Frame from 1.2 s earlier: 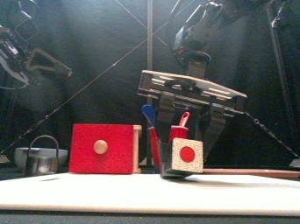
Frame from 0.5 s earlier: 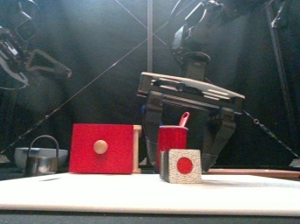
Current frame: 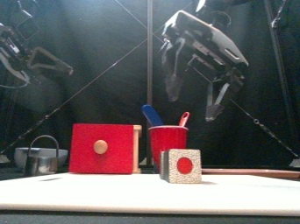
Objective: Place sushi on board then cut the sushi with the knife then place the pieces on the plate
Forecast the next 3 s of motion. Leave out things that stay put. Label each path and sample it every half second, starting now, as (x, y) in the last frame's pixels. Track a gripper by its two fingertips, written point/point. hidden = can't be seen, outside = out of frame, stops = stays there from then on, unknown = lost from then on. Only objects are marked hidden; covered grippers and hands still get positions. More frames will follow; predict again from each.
left gripper: (72, 72)/(42, 83) (77, 64)/(47, 78) (79, 62)/(50, 77) (80, 64)/(52, 78) (81, 67)/(54, 80) (81, 69)/(55, 81) (79, 74)/(52, 85)
right gripper: (172, 100)/(210, 120) (200, 98)/(208, 120) (213, 96)/(207, 114) (202, 96)/(204, 110) (188, 106)/(197, 120) (179, 121)/(190, 132) (178, 120)/(189, 132)

